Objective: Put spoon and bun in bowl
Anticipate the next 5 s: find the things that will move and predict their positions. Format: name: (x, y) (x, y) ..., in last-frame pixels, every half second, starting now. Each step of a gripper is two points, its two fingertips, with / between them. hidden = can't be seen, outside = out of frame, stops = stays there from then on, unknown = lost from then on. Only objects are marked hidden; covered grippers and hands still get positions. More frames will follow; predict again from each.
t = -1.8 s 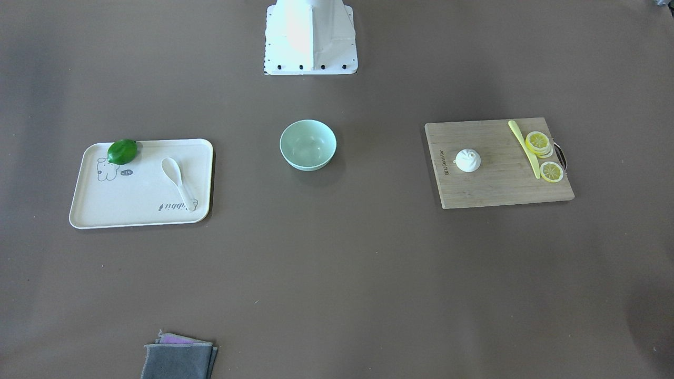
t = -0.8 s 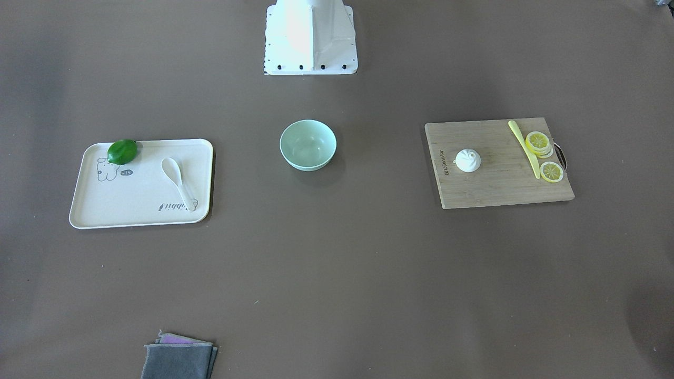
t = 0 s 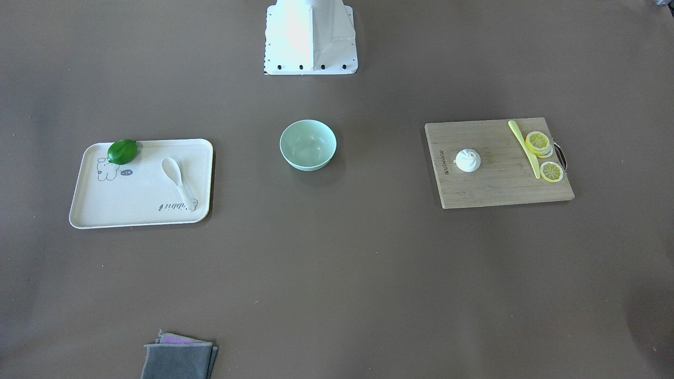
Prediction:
white ceramic spoon: (178, 181) (178, 181) (178, 181) (178, 181) (179, 181) (180, 181) (187, 181) (204, 181) (227, 177) (259, 167) (290, 158)
robot's right gripper: outside outside (113, 185)/(63, 199) (186, 186)/(146, 200) (194, 185)/(158, 198) (192, 190)/(172, 197) (190, 193)/(184, 196) (202, 193)/(196, 195) (261, 177)/(254, 178) (299, 161)/(293, 160) (301, 157)/(293, 156)

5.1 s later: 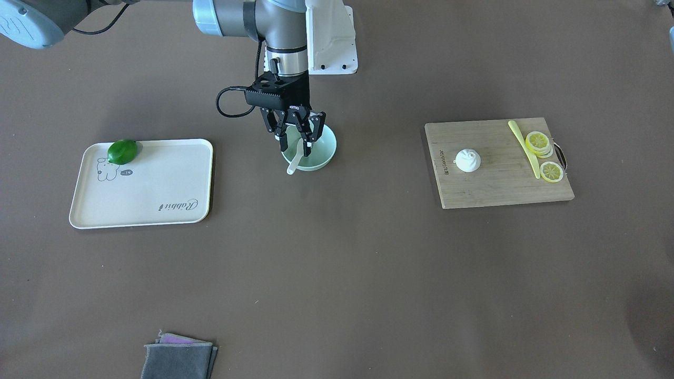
white steamed bun: (468, 160) (468, 160) (468, 160) (468, 160) (468, 160) (468, 160) (466, 160) (463, 160) (454, 159) (406, 151) (353, 138)
robot's left gripper: outside outside/(657, 160) (607, 159)/(567, 150) (521, 155)/(484, 150) (490, 164)/(455, 160) (484, 162)/(449, 158) (479, 161)/(449, 157) (477, 162)/(453, 159) (460, 158)/(452, 156) (408, 151)/(400, 150) (336, 136)/(330, 135)
robot's right gripper: (307, 157)/(287, 153) (297, 152)/(256, 147) (190, 161)/(140, 163) (43, 152)/outside outside stops

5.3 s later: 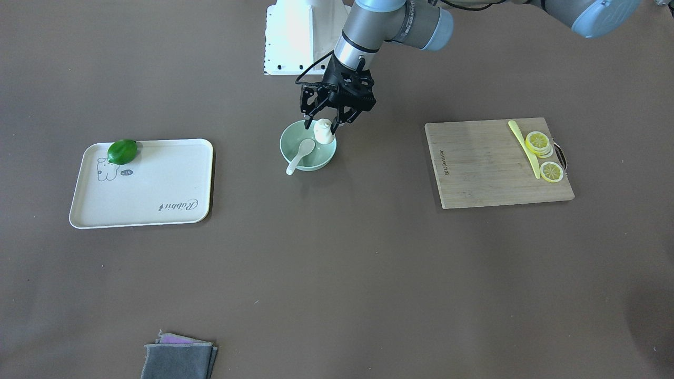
white steamed bun: (323, 131) (318, 146) stops
robot's left gripper: (328, 133)/(311, 130) (347, 136)/(311, 128) (478, 171)/(441, 164) (647, 163)/(606, 152) outside outside stops

